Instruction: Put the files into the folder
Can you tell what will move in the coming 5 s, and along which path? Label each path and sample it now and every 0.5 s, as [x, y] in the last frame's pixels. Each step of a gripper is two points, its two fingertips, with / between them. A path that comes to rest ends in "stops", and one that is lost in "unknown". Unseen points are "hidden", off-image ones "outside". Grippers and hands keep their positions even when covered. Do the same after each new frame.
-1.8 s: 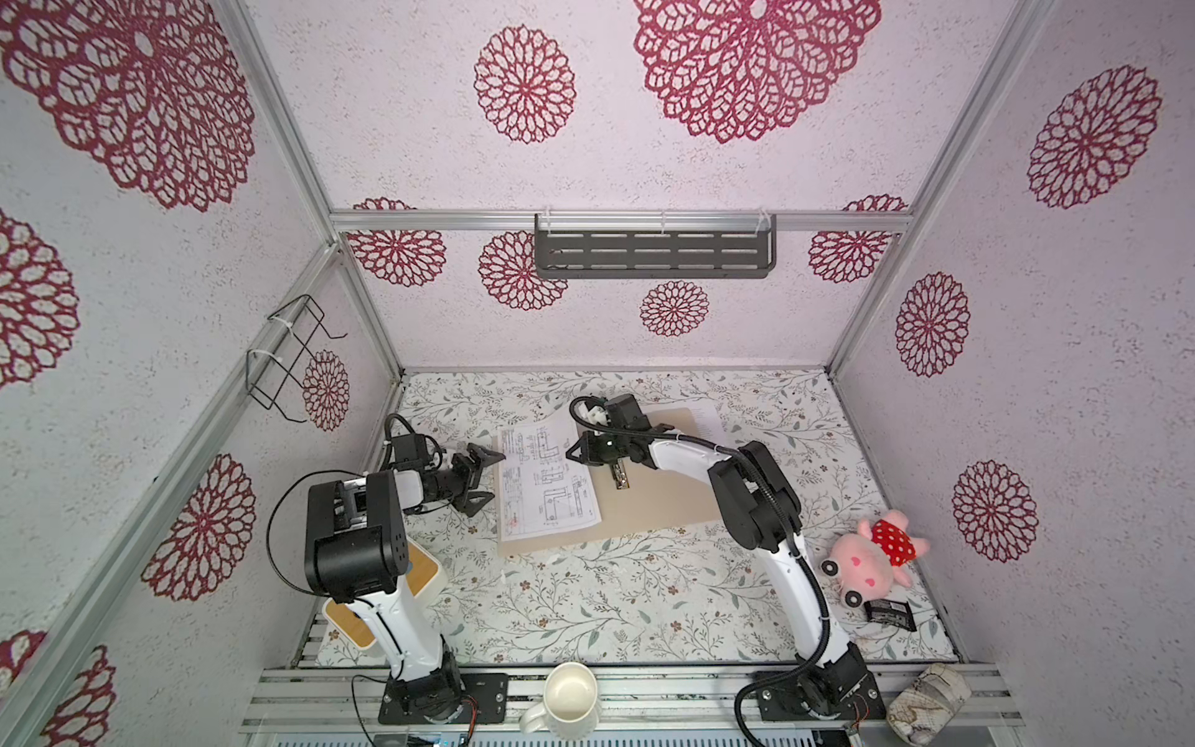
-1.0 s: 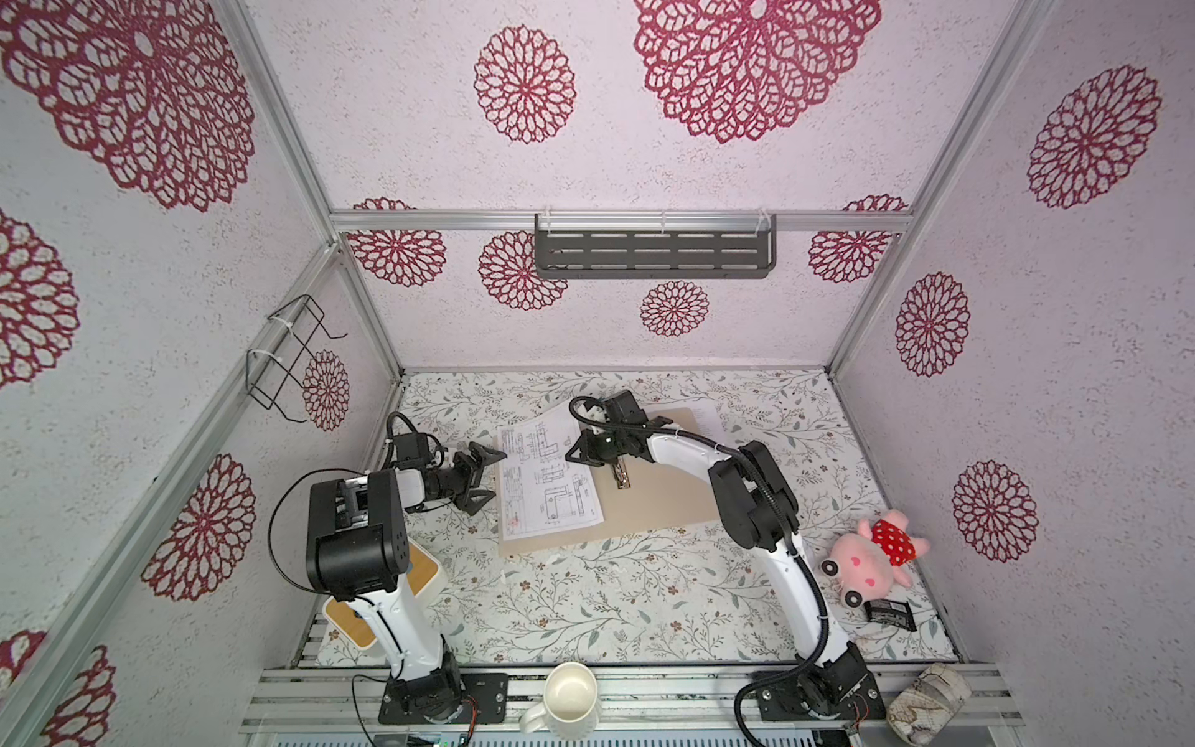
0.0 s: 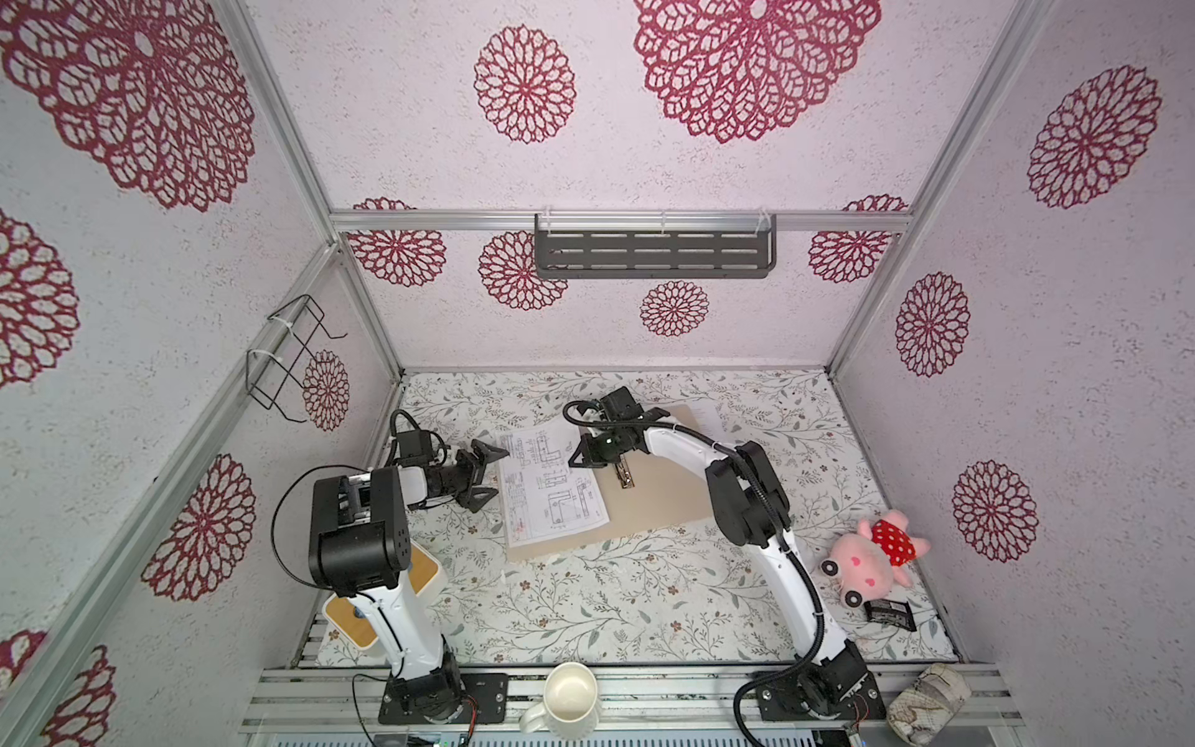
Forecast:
robot's left gripper: [498, 491]/[508, 454] [501, 489]/[511, 454] [496, 492]/[510, 457] [503, 503]/[519, 467] [505, 499]/[518, 465] [508, 490]/[516, 469] stops

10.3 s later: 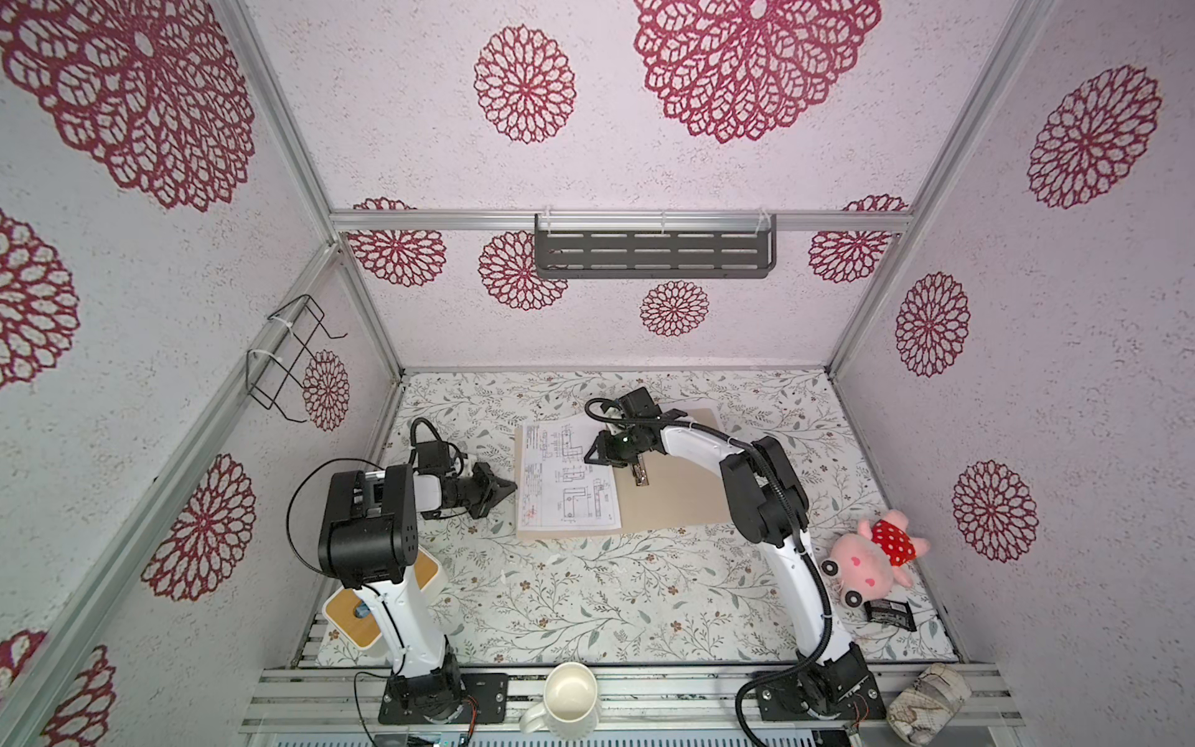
robot's right gripper: [586, 458]/[594, 460] [590, 453]/[593, 453] [589, 450]/[590, 451] [591, 450]/[592, 450] [589, 447]/[589, 447] [596, 458]/[597, 458] [597, 457]/[600, 458] [600, 460]/[607, 463] [607, 467]/[612, 470] [612, 472]/[616, 474] [616, 477]/[618, 478]

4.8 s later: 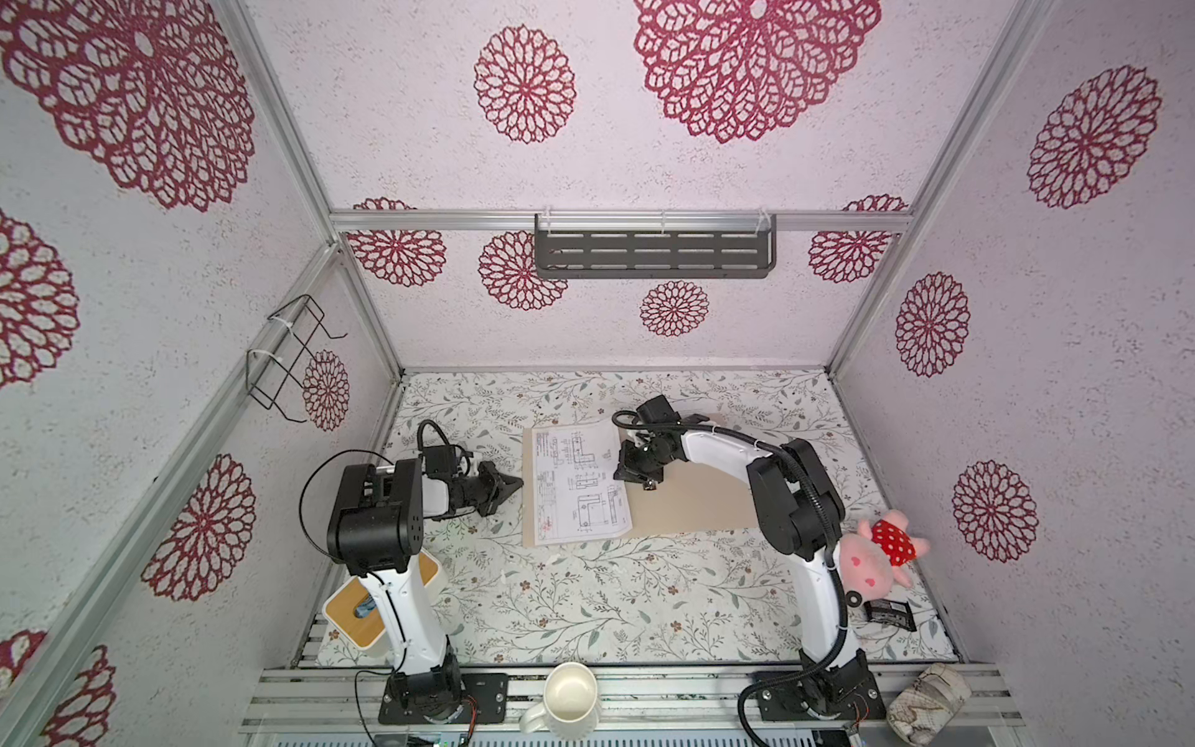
robot's left gripper: [523, 483]/[523, 483] [524, 483]/[524, 483] [516, 484]/[525, 465] [538, 458]/[556, 437] [611, 456]/[624, 446] [625, 455]/[641, 443] [634, 457]/[645, 449] [635, 460]/[641, 456] [638, 459]/[641, 456] [638, 459]/[639, 458] [625, 462]/[626, 461]
robot's right gripper: [615, 475]/[617, 476] [616, 480]/[618, 481] [617, 467]/[632, 472] [632, 451]/[652, 457] [664, 484]/[678, 489] [672, 497]/[685, 503] [674, 503]/[685, 508] [671, 497]/[681, 502] [671, 497]/[681, 503] [672, 492]/[683, 498] [674, 483]/[686, 490]

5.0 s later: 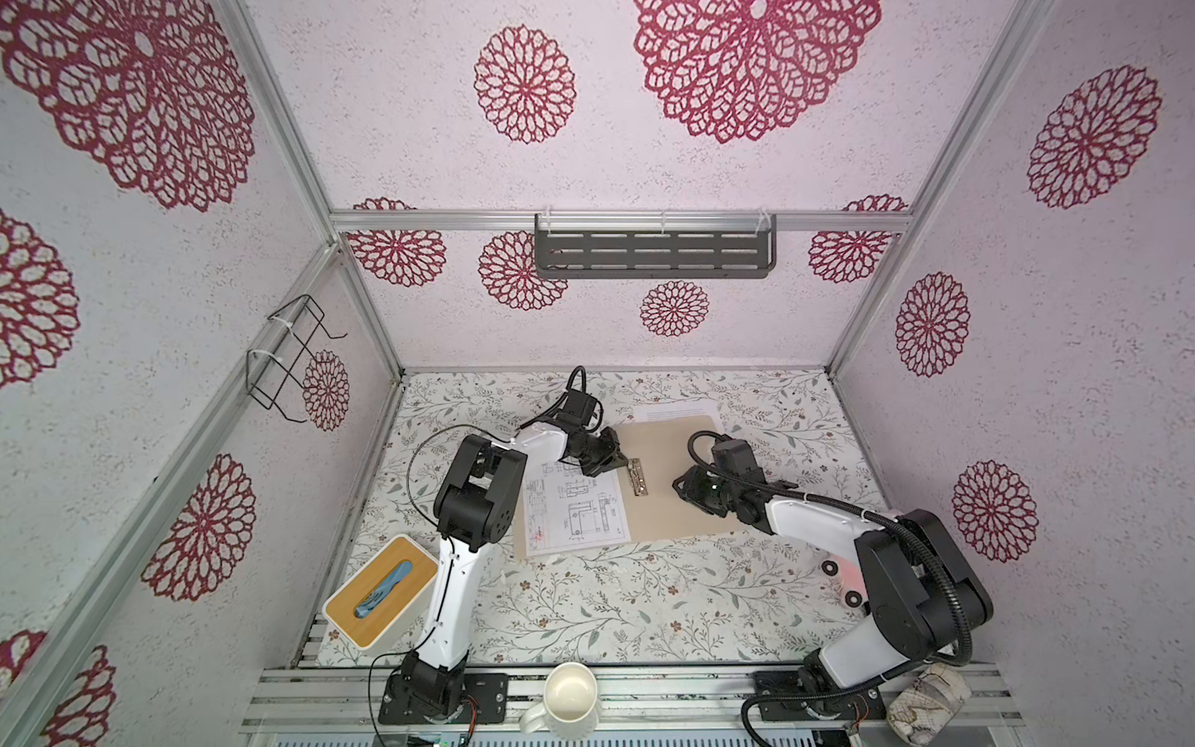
robot's right gripper: [674, 483]/[686, 490] [650, 491]/[658, 496] [624, 488]/[629, 492] [622, 492]/[627, 495] [623, 494]/[626, 496] [621, 494]/[623, 495] [623, 498]/[623, 499] [624, 498]/[626, 498] [626, 498]/[627, 499] [630, 496]/[632, 496] [636, 498]/[637, 498]

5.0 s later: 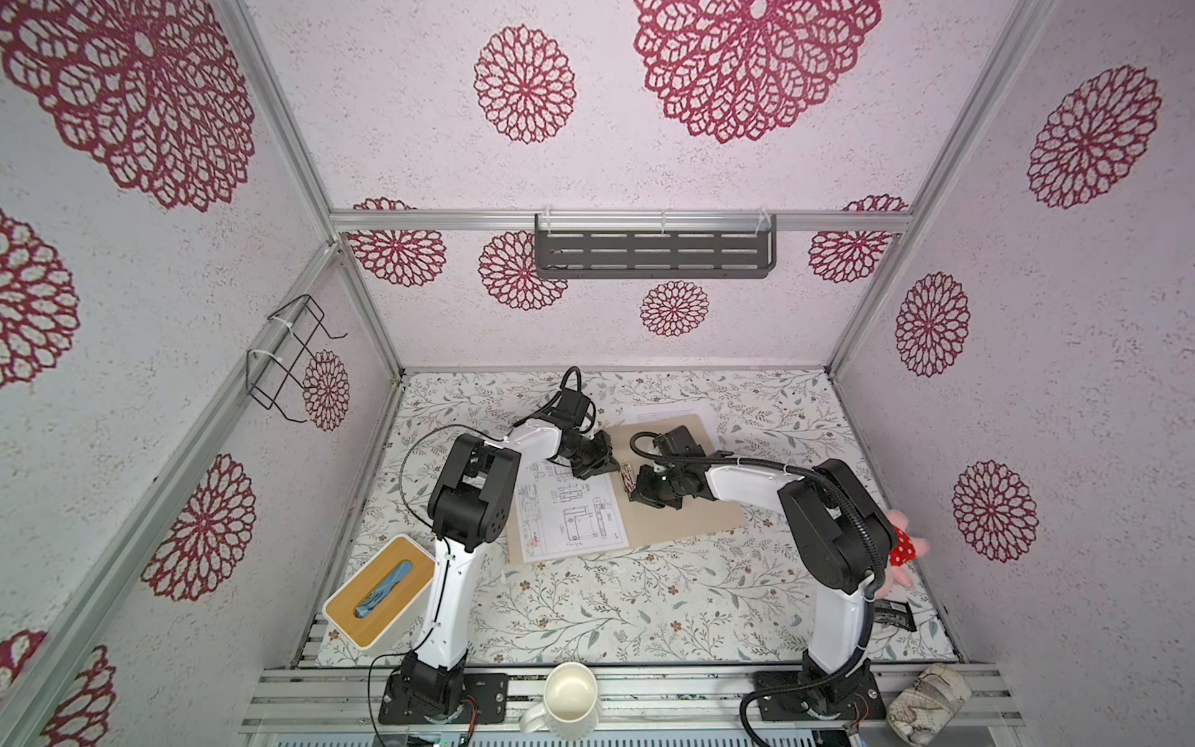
robot's left gripper: [615, 467]/[616, 467] [616, 467]/[617, 467] [617, 465]/[618, 465] [610, 465]/[619, 458] [605, 465]/[621, 452] [619, 463]/[636, 446] [626, 479]/[646, 458] [634, 489]/[655, 462] [638, 487]/[658, 458] [637, 488]/[657, 457] [629, 485]/[649, 454]
robot's right gripper: [636, 498]/[637, 498] [638, 498]/[639, 498] [643, 489]/[644, 489] [637, 487]/[638, 488] [628, 477]/[643, 484] [682, 441]/[708, 456] [727, 464]/[760, 480] [729, 466]/[762, 481] [719, 468]/[746, 481] [705, 482]/[728, 494] [703, 492]/[727, 506]

